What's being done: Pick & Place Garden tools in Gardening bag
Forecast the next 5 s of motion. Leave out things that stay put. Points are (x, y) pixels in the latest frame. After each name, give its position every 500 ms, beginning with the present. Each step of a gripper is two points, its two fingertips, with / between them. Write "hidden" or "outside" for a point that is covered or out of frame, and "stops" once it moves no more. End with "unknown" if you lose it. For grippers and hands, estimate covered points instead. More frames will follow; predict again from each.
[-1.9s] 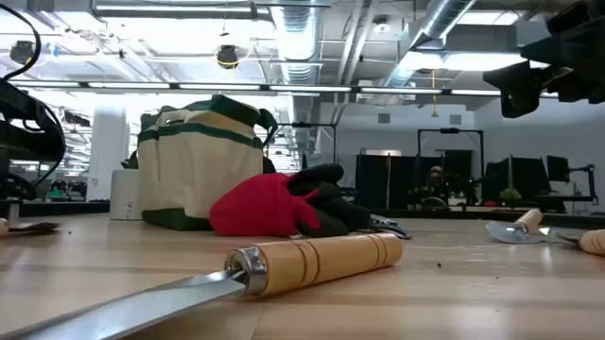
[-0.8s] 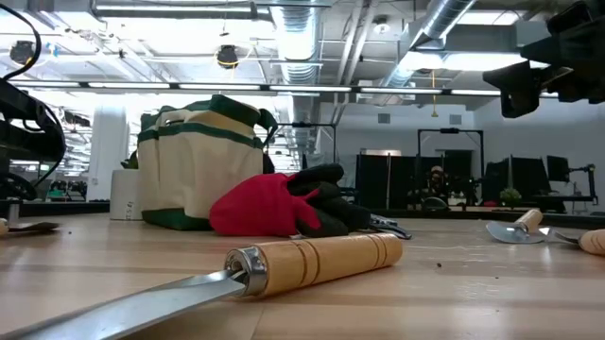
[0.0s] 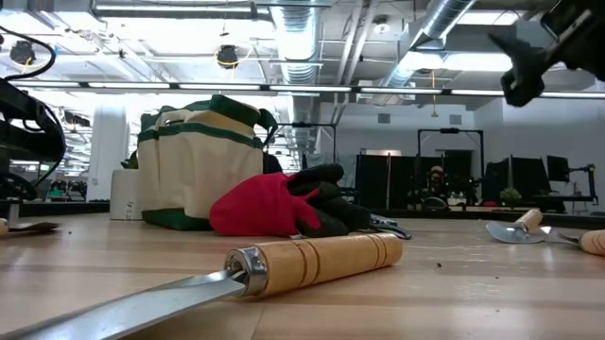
red and black gardening gloves: (288, 202) (288, 202) (288, 202) (288, 202) (288, 202) (288, 203) (286, 193) (281, 126) (277, 59) (270, 11) (248, 39)
robot's right gripper: outside/(487, 32) outside/(480, 25) outside/(484, 10) outside/(428, 10) (333, 62)/(342, 80) (279, 137)/(295, 144) (276, 203)/(294, 202) (293, 210)/(297, 210) (329, 97)/(331, 98) (233, 3)/(236, 7) (196, 53)/(200, 55)

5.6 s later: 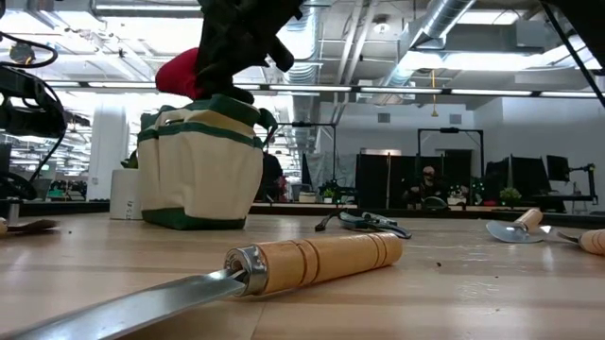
green-handled pruning shears: (372, 224) (372, 224) (372, 224) (372, 224) (372, 224) (372, 225) (388, 201) (319, 91) (236, 25) (237, 27) (241, 45)
robot's right gripper: (198, 74)/(213, 80) (193, 68)/(219, 80) (306, 58)/(330, 64) (367, 163)/(389, 154) (362, 213)/(386, 208) (366, 232)/(376, 231) (357, 193)/(360, 193) (312, 45)/(316, 48) outside/(252, 4) (247, 2)/(252, 6) (257, 16)/(262, 19)

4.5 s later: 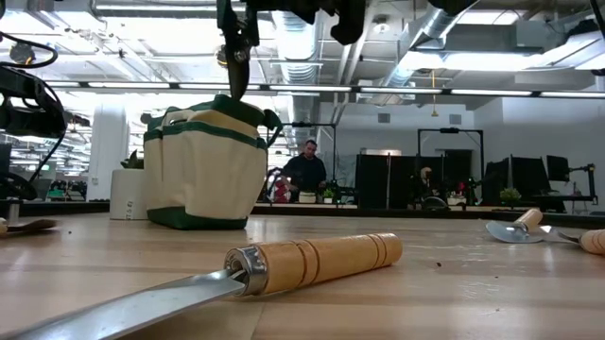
green-handled pruning shears: (237, 27) (241, 45) (238, 60) (230, 78) (227, 98) (221, 109) (205, 107) stops
robot's right gripper: (247, 2)/(252, 6) (257, 16)/(262, 19) (251, 31)/(256, 34) (241, 47)/(246, 50) (235, 73)/(241, 75) (219, 64)/(250, 76) (199, 12)/(238, 22) outside (266, 75)/(270, 71) (245, 107)/(246, 95) (217, 68)/(220, 67)

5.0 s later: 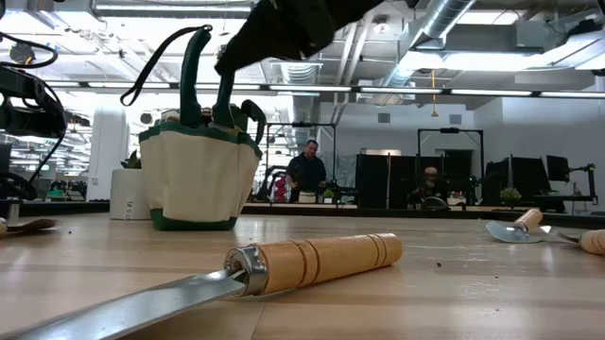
green-handled pruning shears: (206, 104) (208, 105) (184, 72) (190, 81) (196, 91) (198, 103) (201, 117) (189, 110) (178, 117) (174, 129) (172, 129)
robot's right gripper: (217, 68)/(220, 67) (222, 78)/(223, 79) (202, 28)/(204, 30) (208, 41)/(211, 40) (208, 61)/(210, 59) (209, 75)/(211, 74) (210, 88)/(213, 88) (204, 78)/(205, 81) (197, 82)/(198, 86) (192, 87)/(198, 97) (259, 45)/(273, 66)

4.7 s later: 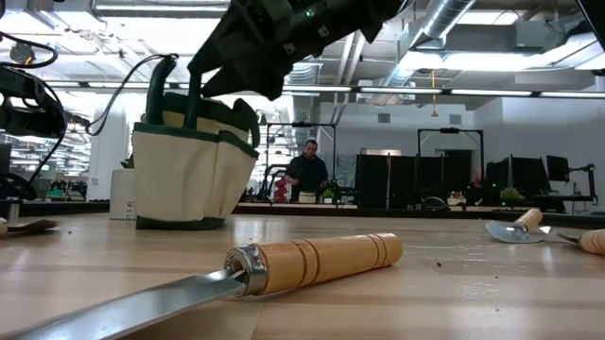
green-handled pruning shears: (172, 129) (172, 129) (171, 129) (171, 129) (171, 129) (171, 129) (171, 129) (171, 129) (171, 129) (169, 128) (153, 126)
wooden-handled trowel: (519, 227) (519, 227) (519, 227) (519, 227) (519, 227) (498, 223) (433, 199) (334, 127) (289, 115) (250, 102) (239, 87)
beige and green gardening bag: (195, 161) (195, 161) (195, 161) (195, 161) (195, 161) (195, 161) (195, 161) (195, 161) (194, 161) (190, 160) (180, 158)
robot's right gripper: (190, 69)/(202, 90) (332, 68)/(355, 79) (466, 144)/(511, 140) (506, 188)/(569, 188) (497, 223)/(561, 231) (496, 227)/(518, 230) (408, 192)/(415, 196) (331, 89)/(334, 93) (277, 80)/(280, 84) (246, 56)/(248, 61) (244, 37)/(245, 41)

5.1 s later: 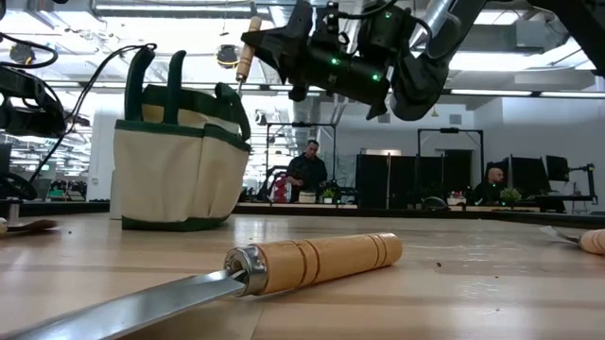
wooden-handled trowel: (239, 85) (249, 72) (249, 92) (246, 83) (249, 60) (249, 83) (240, 96) (237, 108) (234, 123) (234, 129) (233, 135)
robot's right gripper: (244, 37)/(245, 41) (250, 27)/(252, 31) (247, 45)/(248, 49) (244, 34)/(245, 38) (254, 12)/(254, 16) (246, 34)/(246, 38) (240, 47)/(241, 51) (232, 60)/(233, 63) (227, 79)/(228, 82) (228, 81)/(229, 84) (225, 87)/(227, 93)

